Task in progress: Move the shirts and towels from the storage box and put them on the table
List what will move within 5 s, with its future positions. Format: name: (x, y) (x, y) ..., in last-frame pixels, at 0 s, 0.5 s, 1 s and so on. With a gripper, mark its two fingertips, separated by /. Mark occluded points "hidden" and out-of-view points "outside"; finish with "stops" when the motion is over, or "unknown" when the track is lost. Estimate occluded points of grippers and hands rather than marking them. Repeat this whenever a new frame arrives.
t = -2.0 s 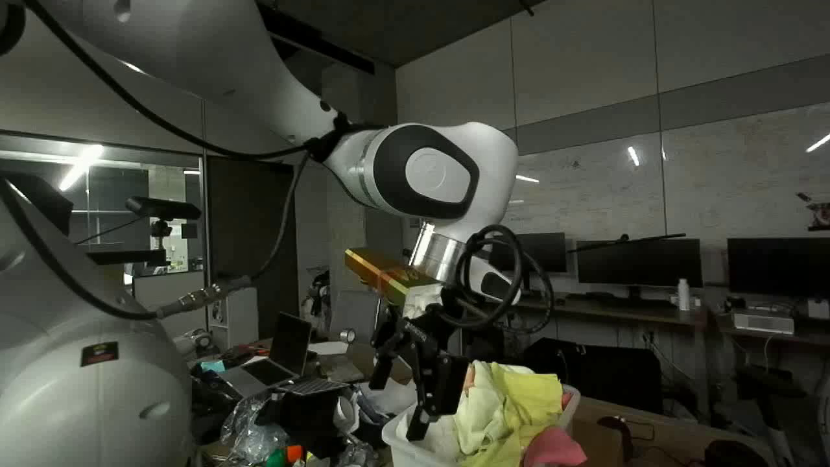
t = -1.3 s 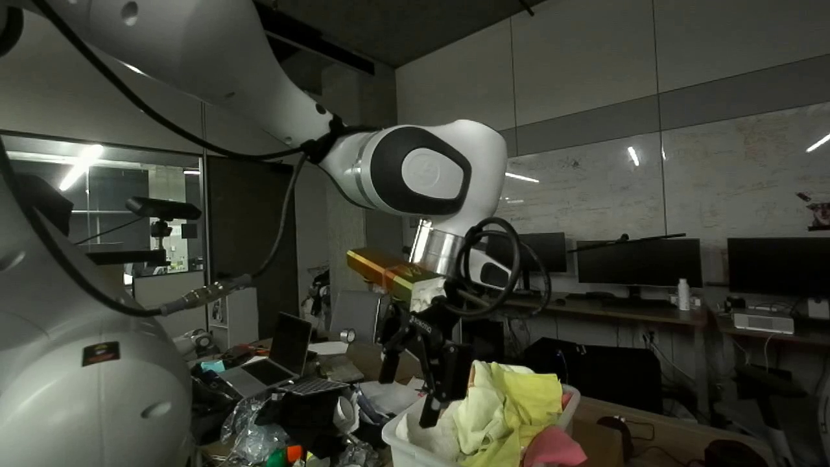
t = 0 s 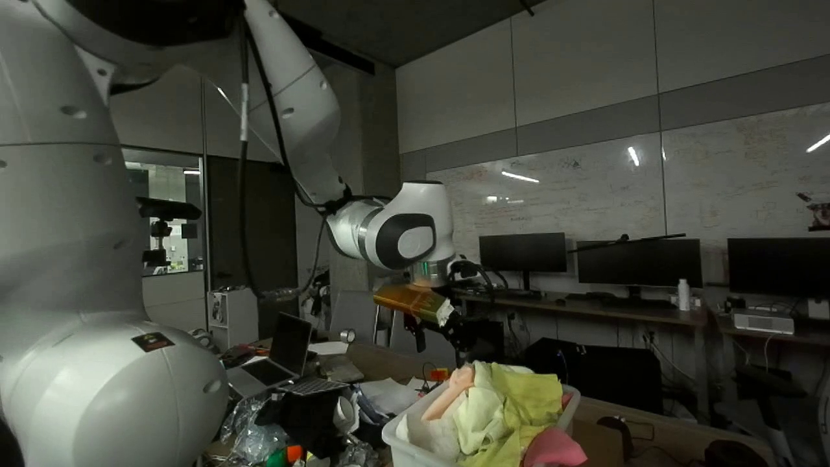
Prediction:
bright yellow towel: (519, 418) (519, 418) (519, 418) (519, 419) (519, 420) (519, 420) (519, 423) (520, 423) (485, 378) (447, 330) (400, 307)
pale yellow towel: (482, 410) (482, 410) (482, 411) (483, 414) (485, 418) (485, 419) (486, 422) (490, 423) (462, 375) (433, 324) (386, 302)
gripper: (460, 363)/(423, 350) (489, 390)/(447, 391) (505, 392)/(462, 397) (509, 410)/(464, 412) (517, 425)/(471, 425) (511, 415)/(467, 412) (508, 425)/(486, 423) (503, 425)/(500, 424) (482, 368)/(479, 367) (437, 290)/(435, 289) (392, 256)/(390, 255)

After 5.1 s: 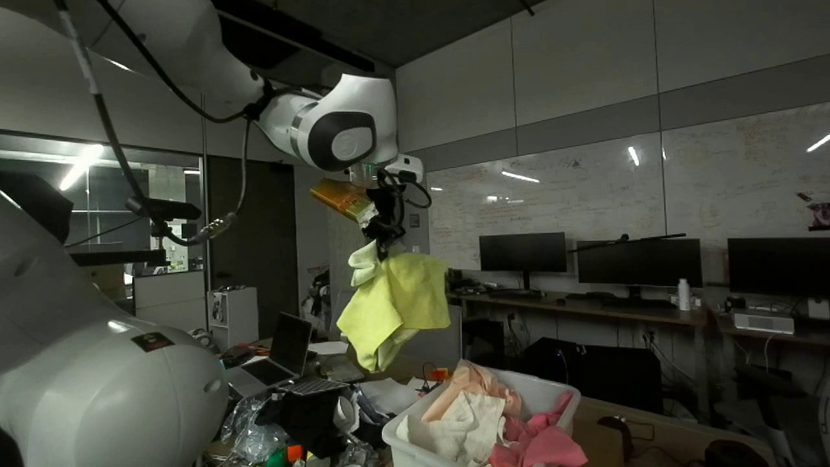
bright yellow towel: (393, 306) (342, 341) (338, 348) (345, 337) hidden hidden hidden hidden hidden hidden hidden
pale yellow towel: (379, 301) (334, 329) (329, 337) (341, 366) (358, 436) (364, 464) stops
gripper: (384, 258)/(382, 257) (340, 290)/(338, 290) (337, 300)/(336, 299) (346, 298)/(340, 294) (377, 314)/(356, 307) (432, 325)/(404, 319) (455, 335)/(422, 330) (466, 363)/(429, 358) (491, 380)/(454, 375) (503, 385)/(466, 380) (498, 400)/(462, 393)

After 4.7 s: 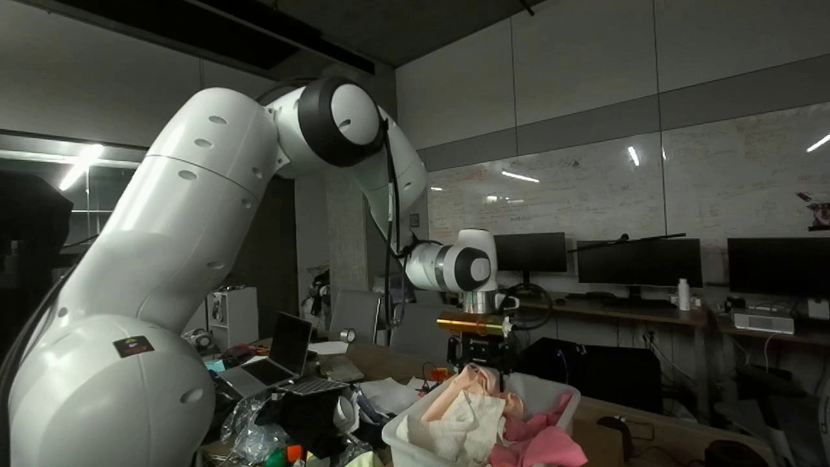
peach shirt: (471, 396) (470, 400) (470, 392) (472, 383) (460, 353) (429, 314) (375, 319) (355, 343) (364, 410) (372, 464) (372, 464)
gripper: (502, 389)/(464, 383) (494, 404)/(464, 398) (484, 398)/(477, 396) (480, 374)/(476, 373) (461, 318)/(458, 316) (431, 265)/(428, 263) (374, 277)/(371, 276) (358, 296)/(356, 294) (380, 307)/(369, 301) (423, 326)/(400, 315) (461, 368)/(437, 350)

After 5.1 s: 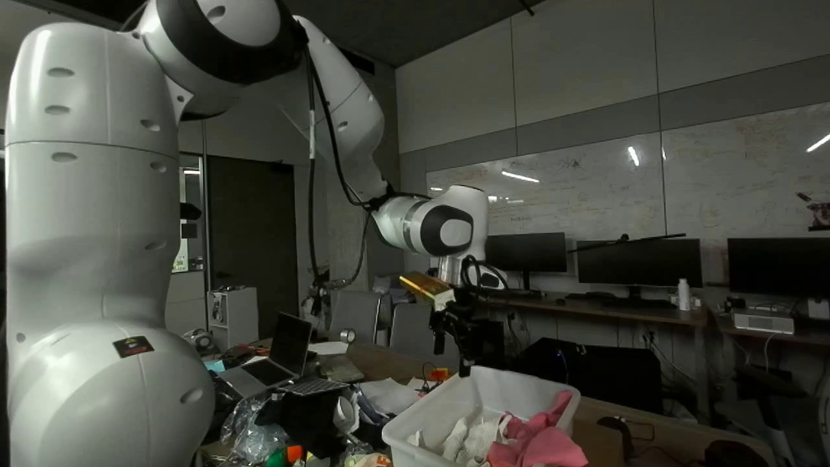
white towel: (464, 444) (464, 444) (464, 444) (464, 445) (464, 449) (465, 451) (467, 448) (475, 396) (460, 326) (427, 287) (362, 311)
pink shirt: (539, 442) (539, 442) (539, 442) (539, 442) (539, 442) (537, 441) (536, 440) (532, 432) (501, 382) (464, 356) (422, 378)
gripper: (464, 374)/(439, 354) (470, 411)/(444, 385) (472, 437)/(444, 410) (488, 455)/(459, 430) (492, 463)/(468, 441) (486, 459)/(478, 451) (485, 444)/(482, 441) (493, 370)/(490, 368) (474, 282)/(471, 279) (442, 246)/(440, 244) (372, 278)/(370, 276)

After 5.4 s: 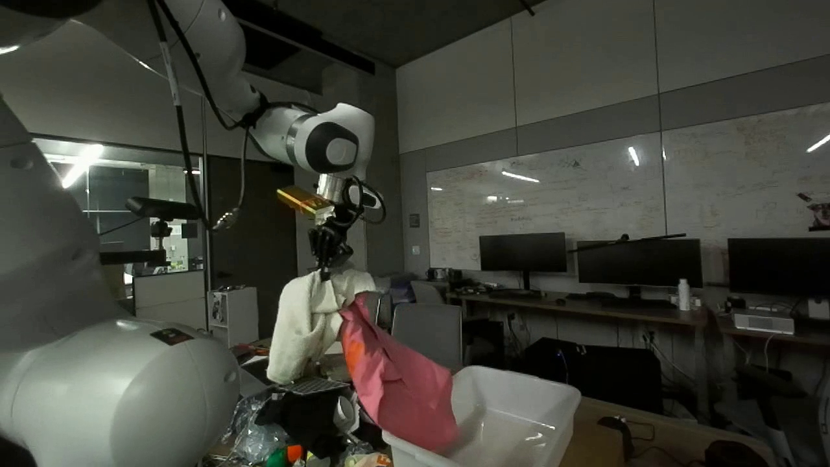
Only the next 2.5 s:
pink shirt: (399, 380) (387, 409) (375, 438) (363, 464) stops
gripper: (325, 281)/(323, 279) (306, 269)/(304, 267) (324, 271)/(319, 266) (354, 290)/(334, 279) (376, 308)/(348, 301) (396, 332)/(365, 319)

